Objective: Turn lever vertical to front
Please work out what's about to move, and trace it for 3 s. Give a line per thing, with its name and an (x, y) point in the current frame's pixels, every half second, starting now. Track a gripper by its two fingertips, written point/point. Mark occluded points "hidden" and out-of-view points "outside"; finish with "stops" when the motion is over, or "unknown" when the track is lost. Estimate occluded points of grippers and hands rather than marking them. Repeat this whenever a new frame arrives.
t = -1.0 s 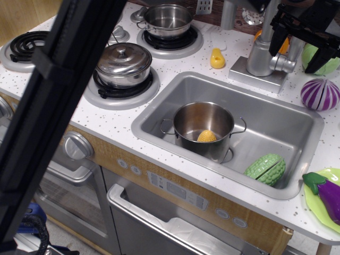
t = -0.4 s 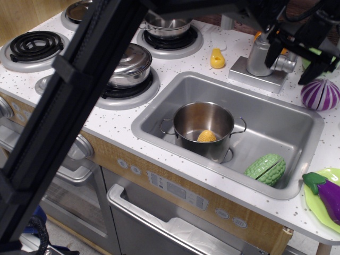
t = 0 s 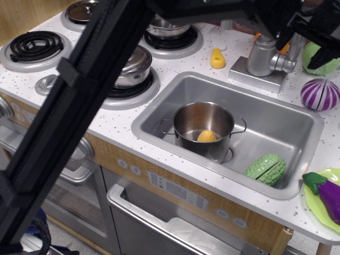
gray faucet lever: (293, 52) (293, 52) (293, 52) (292, 55) (290, 61) (288, 66) (286, 69)
black gripper: (278, 50)/(310, 69) (286, 36)/(320, 52) (284, 44)/(305, 54) (283, 49)/(302, 58) (279, 62)/(298, 69) (274, 75)/(294, 81) (271, 83)/(292, 88)

